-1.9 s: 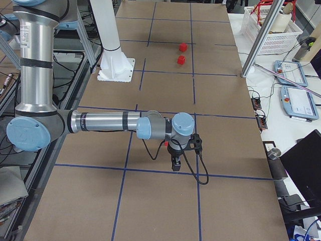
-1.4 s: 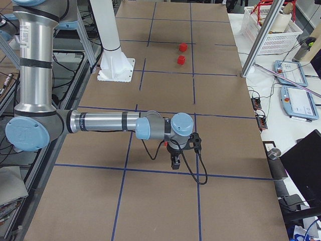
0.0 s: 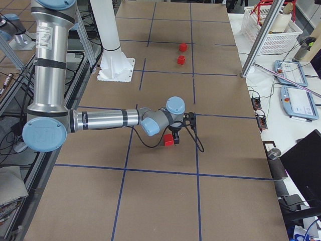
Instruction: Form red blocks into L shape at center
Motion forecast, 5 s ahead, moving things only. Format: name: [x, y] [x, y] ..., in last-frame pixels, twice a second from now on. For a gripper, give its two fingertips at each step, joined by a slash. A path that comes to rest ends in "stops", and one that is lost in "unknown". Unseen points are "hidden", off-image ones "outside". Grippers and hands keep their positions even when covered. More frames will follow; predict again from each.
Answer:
red block: [169, 140] [169, 140] [169, 140] [169, 140] [169, 141] [170, 100] [171, 78] [171, 63] [169, 67] [167, 69] [165, 69]
robot's right gripper: [174, 128]/[176, 143] [171, 129]/[174, 141] [168, 132]/[172, 144] [166, 135]/[171, 146] [168, 134]/[171, 141] [169, 103]/[172, 110] [169, 71]/[169, 76] [171, 61]/[171, 65] [170, 64]/[169, 68] [168, 67]/[167, 71] [166, 67]/[165, 71]

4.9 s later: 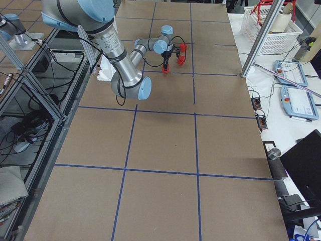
robot's left gripper: outside outside outside/[176, 2] [182, 15]/[178, 18] [181, 34]/[175, 38] [185, 44]/[179, 49] [183, 50]/[178, 55] [182, 53]/[178, 59] [183, 56]/[179, 61] [183, 57]/[178, 62] [181, 60]/[179, 63]
robot's right gripper: [166, 67]/[165, 71] [166, 65]/[165, 72] [170, 54]/[169, 63] [167, 55]/[166, 65] [168, 57]/[167, 68] [171, 60]/[170, 70] [171, 63]/[169, 74] [171, 65]/[169, 76] stops

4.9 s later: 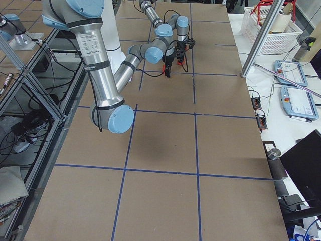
red block: [180, 61] [177, 64] [175, 68] [172, 69] stops
robot's left gripper: [181, 60]/[179, 63] [181, 62]/[180, 65] [175, 65]/[175, 69] [171, 68]/[171, 72] [171, 68]/[171, 72] [171, 66]/[171, 72] [171, 61]/[170, 67] [174, 46]/[174, 52] [178, 40]/[179, 46] [177, 38]/[182, 43] [179, 42]/[185, 46]

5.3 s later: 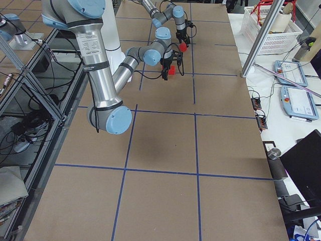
red block: [183, 47] [184, 48] [184, 48] [180, 53] [176, 56] hidden hidden hidden [173, 66] stops
robot's left gripper: [180, 44]/[186, 48] [180, 45]/[186, 49] [182, 47]/[185, 49] [179, 51]/[184, 53] [172, 57]/[178, 57] [167, 61]/[173, 61] [167, 63]/[173, 63] stops
robot's right gripper: [169, 70]/[166, 80] [169, 70]/[166, 80] [169, 72]/[166, 82] [170, 77]/[167, 87] stops

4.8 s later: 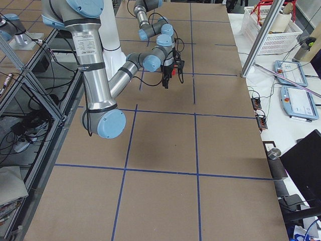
robot's left gripper: [169, 65]/[175, 64] [167, 64]/[177, 64] [167, 62]/[177, 62] [168, 50]/[178, 52] [172, 32]/[178, 37] [178, 15]/[181, 21] outside/[179, 3] outside outside outside outside
robot's right gripper: [170, 78]/[167, 88] [170, 78]/[167, 88] [170, 79]/[167, 88] [174, 81]/[170, 91] [181, 91]/[177, 102] [188, 102]/[185, 115] [189, 116]/[188, 130] [185, 118]/[185, 133] [180, 123]/[179, 139] [176, 124]/[175, 140] [173, 127]/[172, 143]

